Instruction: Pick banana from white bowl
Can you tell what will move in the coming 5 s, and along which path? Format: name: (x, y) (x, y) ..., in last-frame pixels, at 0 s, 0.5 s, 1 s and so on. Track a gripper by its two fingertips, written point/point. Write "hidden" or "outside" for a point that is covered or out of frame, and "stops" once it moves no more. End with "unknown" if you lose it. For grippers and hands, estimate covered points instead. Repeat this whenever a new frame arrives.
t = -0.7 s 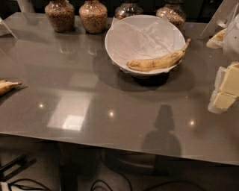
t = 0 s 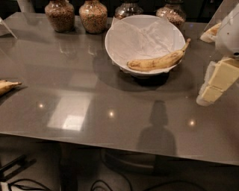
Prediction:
robot gripper: (203, 103)/(202, 38) (175, 84)/(182, 24) (158, 70)/(166, 17) (148, 61)/(158, 15) (143, 55)/(153, 22) (141, 54)/(151, 32) (141, 63)/(153, 40) (143, 68)/(154, 48) (146, 70)/(156, 54) (149, 69)/(157, 57) (150, 67)/(158, 55)

